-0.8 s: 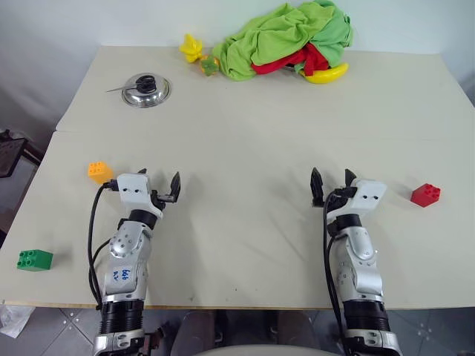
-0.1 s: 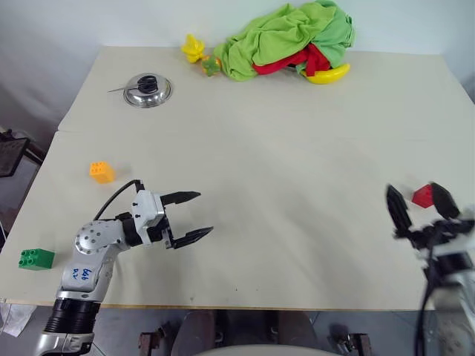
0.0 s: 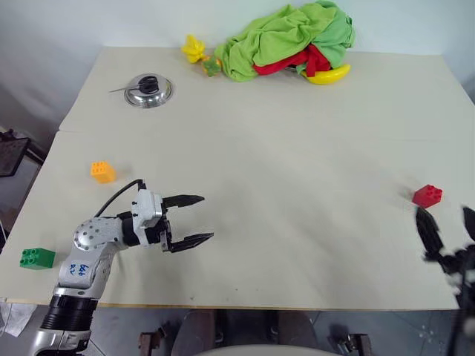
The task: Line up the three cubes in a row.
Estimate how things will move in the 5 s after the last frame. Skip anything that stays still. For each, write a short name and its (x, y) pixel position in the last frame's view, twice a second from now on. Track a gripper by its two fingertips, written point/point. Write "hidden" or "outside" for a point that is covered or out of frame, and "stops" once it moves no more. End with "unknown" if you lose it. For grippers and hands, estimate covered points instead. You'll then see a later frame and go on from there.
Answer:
red cube: (427, 196) (428, 196) (430, 196) (417, 195) (370, 198) (323, 202) (313, 202) stops
green cube: (35, 260) (35, 260) (35, 260) (35, 260) (35, 260) (35, 260) (35, 260) (35, 260) (35, 260) (35, 260) (97, 235)
left gripper: (205, 198)/(215, 234) (210, 195)/(221, 231) (215, 192)/(226, 228) (215, 190)/(228, 227) (201, 190)/(216, 225) (188, 189)/(205, 223) (66, 212)/(84, 221) (0, 276)/(12, 272) (0, 286)/(25, 283) (12, 268)/(43, 263) (91, 236)/(110, 237)
right gripper: (418, 207)/(465, 206) (417, 203)/(454, 200) (416, 199)/(443, 194) (403, 195)/(422, 188) (361, 204)/(370, 187) (319, 213)/(318, 187) (296, 230)/(291, 189) (280, 243)/(276, 197) (278, 246)/(275, 199) (282, 248)/(281, 201) (303, 247)/(308, 204)

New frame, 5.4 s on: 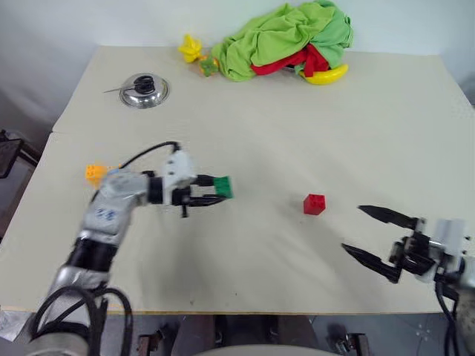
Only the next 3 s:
green cube: (223, 187) (249, 195) (261, 199) stops
orange cube: (100, 173) (100, 173) (100, 173) (100, 173) (100, 173) (102, 174) (176, 183)
left gripper: (224, 180)/(229, 197) (231, 183)/(236, 206) (221, 179)/(226, 212) (99, 207)/(131, 221) (61, 197)/(99, 196) (87, 173)/(117, 170) (174, 179)/(185, 190)
right gripper: (341, 244)/(358, 207) (344, 238)/(364, 204) (329, 227)/(349, 193) (291, 220)/(307, 182) (285, 221)/(299, 182) (280, 226)/(293, 186) (307, 233)/(323, 196)

